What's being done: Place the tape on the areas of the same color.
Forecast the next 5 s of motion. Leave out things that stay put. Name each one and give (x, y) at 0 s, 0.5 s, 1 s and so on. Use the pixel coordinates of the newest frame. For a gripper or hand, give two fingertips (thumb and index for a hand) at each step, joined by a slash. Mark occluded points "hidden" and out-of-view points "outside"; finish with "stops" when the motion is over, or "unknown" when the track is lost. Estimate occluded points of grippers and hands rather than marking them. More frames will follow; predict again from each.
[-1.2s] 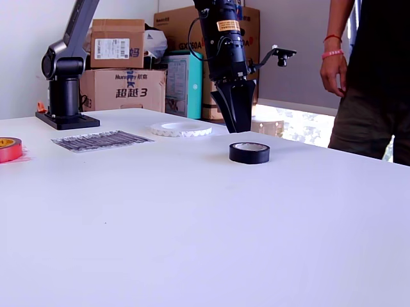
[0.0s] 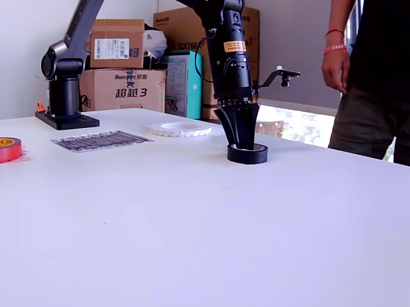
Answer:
black tape roll: (247, 153) (244, 151) (221, 118) (167, 77) (115, 73) (90, 103) (84, 126) (84, 136) stops
black robot gripper: (238, 150)/(247, 153) (238, 149)/(243, 151) (217, 118)/(220, 119) (166, 78)/(168, 78) (114, 74)/(116, 74) (89, 105)/(91, 105) (84, 124)/(87, 124) (87, 119)/(91, 119) (100, 77)/(105, 76) (114, 35)/(120, 33) (122, 10)/(128, 8)
hand on the left: (345, 88)/(346, 93) (343, 88)/(344, 94) (343, 88)/(344, 94) (345, 89)/(347, 95) (346, 90)/(347, 96) (345, 93)/(346, 98) (344, 95)/(345, 99) (344, 95)/(344, 99) (341, 97)/(342, 101) (338, 99)/(340, 103) (322, 100)/(323, 106)

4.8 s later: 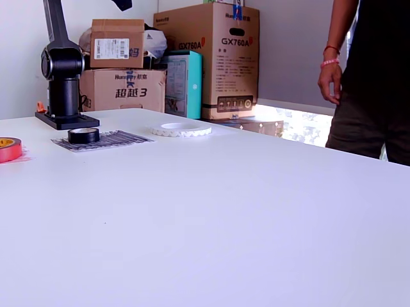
black robot gripper: (122, 10)/(128, 8) outside (117, 18)/(124, 13) (107, 46)/(114, 42) (104, 52)/(112, 47) (102, 54)/(110, 48) stops
hand on the left: (337, 100)/(338, 104) (300, 101)/(299, 109) (261, 107)/(261, 111) (251, 107)/(252, 112) (257, 106)/(258, 111) (256, 107)/(256, 111) (255, 107)/(255, 111) stops
hand on the right: outside (396, 126)/(400, 136) (331, 104)/(335, 114) (335, 107)/(341, 116) (331, 108)/(337, 117) (333, 107)/(338, 116) (332, 107)/(337, 116) (328, 106)/(334, 115) (327, 106)/(332, 116) stops

